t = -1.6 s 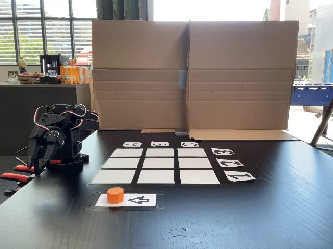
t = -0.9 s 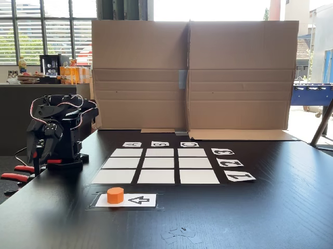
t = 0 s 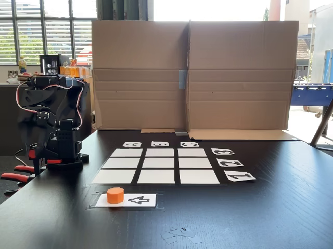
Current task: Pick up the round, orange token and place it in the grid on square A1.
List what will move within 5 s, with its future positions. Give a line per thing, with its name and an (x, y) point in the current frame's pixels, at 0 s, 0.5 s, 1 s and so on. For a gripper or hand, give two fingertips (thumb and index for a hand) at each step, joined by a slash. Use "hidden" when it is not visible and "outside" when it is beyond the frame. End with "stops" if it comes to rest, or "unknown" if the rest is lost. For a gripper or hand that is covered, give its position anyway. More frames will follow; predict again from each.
orange token: (116, 196) (116, 196) (116, 196) (116, 196) (116, 196) (116, 196) (116, 196) (116, 195) (115, 183) (112, 163) (101, 142)
black robot gripper: (25, 154)/(42, 159) (48, 163)/(69, 164) (70, 173)/(97, 169) (91, 182)/(122, 176) (103, 194)/(137, 184) (106, 199)/(140, 189) (106, 201)/(138, 193) (107, 201)/(130, 197) (106, 190)/(125, 187) (103, 170)/(123, 167) (93, 149)/(111, 146)

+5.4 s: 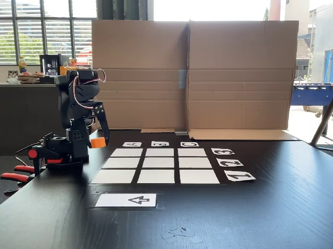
orange token: (98, 143) (101, 161) (107, 173) (110, 172) stops
black robot gripper: (90, 148)/(107, 146) (94, 166)/(110, 163) (100, 178)/(116, 175) (102, 178)/(118, 174) (104, 178)/(123, 173) (104, 174)/(130, 164) (88, 152)/(120, 142) (50, 121)/(86, 114) (31, 124)/(57, 123) (31, 144)/(48, 145) (29, 161)/(42, 163)

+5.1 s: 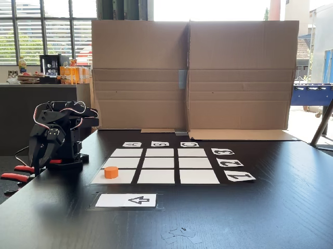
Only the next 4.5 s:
black robot gripper: (29, 166)/(40, 168) (30, 170)/(37, 174) (30, 170)/(36, 176) (30, 170)/(36, 176) (30, 170)/(36, 176) (30, 170)/(36, 174) (30, 170)/(35, 171) (29, 169)/(35, 168) stops
hand (person with green wristband) on the right: outside outside (67, 87)/(65, 89) (90, 90)/(87, 93) outside outside outside (309, 92)/(306, 95) outside outside
hand (person with long hair) on the left: outside outside outside outside outside outside outside (29, 96)/(27, 100) (31, 97)/(29, 101) (75, 97)/(73, 101)

